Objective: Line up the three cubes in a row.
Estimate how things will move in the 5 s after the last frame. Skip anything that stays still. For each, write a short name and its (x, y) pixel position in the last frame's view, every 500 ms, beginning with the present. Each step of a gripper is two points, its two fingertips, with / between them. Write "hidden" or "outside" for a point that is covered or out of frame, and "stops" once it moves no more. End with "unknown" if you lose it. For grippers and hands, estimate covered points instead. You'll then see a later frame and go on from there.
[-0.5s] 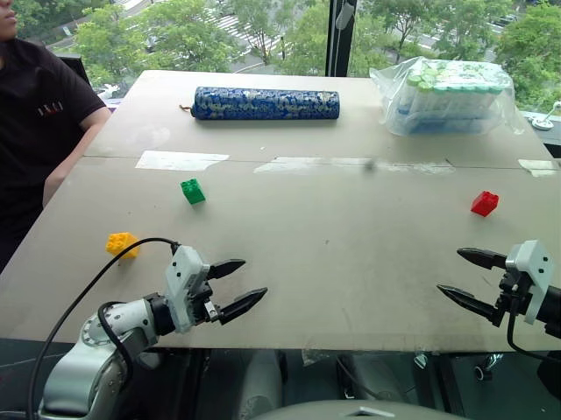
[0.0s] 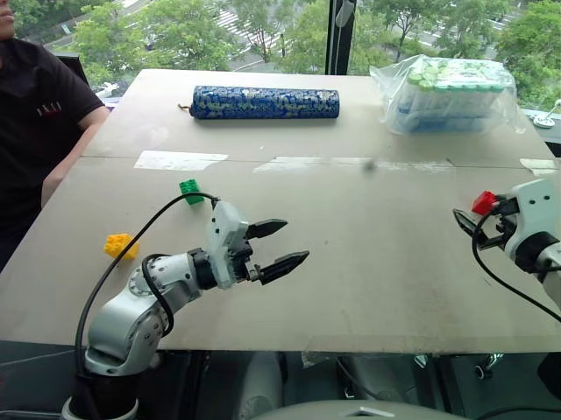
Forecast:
red toy brick: (485, 203) (458, 193) (432, 183) (352, 220) stops
green toy brick: (192, 192) (188, 193) (184, 194) (188, 191) (188, 191) (189, 190) (190, 190) (191, 190) (190, 186) (237, 185) (282, 219)
left gripper: (288, 222)/(309, 252) (295, 217)/(316, 249) (302, 211)/(323, 247) (270, 225)/(288, 262) (267, 232)/(283, 273) (242, 220)/(265, 251) (210, 205)/(243, 224) (156, 194)/(201, 192) (172, 187)/(198, 185) (227, 184)/(243, 189) (277, 211)/(283, 227)
right gripper: (487, 198)/(453, 209) (464, 187)/(439, 196) (441, 177)/(425, 182) (351, 207)/(351, 227) (345, 206)/(346, 226) (343, 199)/(345, 226) (342, 190)/(344, 226) (345, 189)/(342, 236) (356, 183)/(347, 234) (366, 187)/(355, 239) (393, 204)/(383, 254)

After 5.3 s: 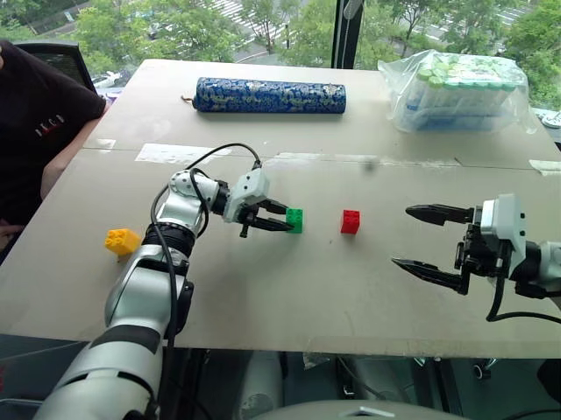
yellow toy brick: (122, 242) (122, 242) (122, 242) (123, 242) (128, 239) (133, 233) (138, 225) (207, 209) (244, 214) (247, 218) (245, 220)
left gripper: (291, 211)/(295, 228) (293, 206)/(295, 229) (294, 201)/(295, 230) (259, 200)/(265, 228) (102, 226)/(141, 227) (94, 227)/(131, 224) (122, 222)/(150, 220) (203, 203)/(217, 214) (245, 205)/(251, 223) (250, 202)/(253, 227) (239, 193)/(243, 227)
right gripper: (405, 210)/(391, 259) (406, 211)/(392, 260) (407, 212)/(392, 262) (399, 211)/(386, 262) (360, 205)/(354, 256) (354, 205)/(349, 256) (356, 205)/(350, 257) (371, 207)/(361, 258) (386, 208)/(371, 259) (394, 211)/(377, 260) (403, 217)/(386, 264)

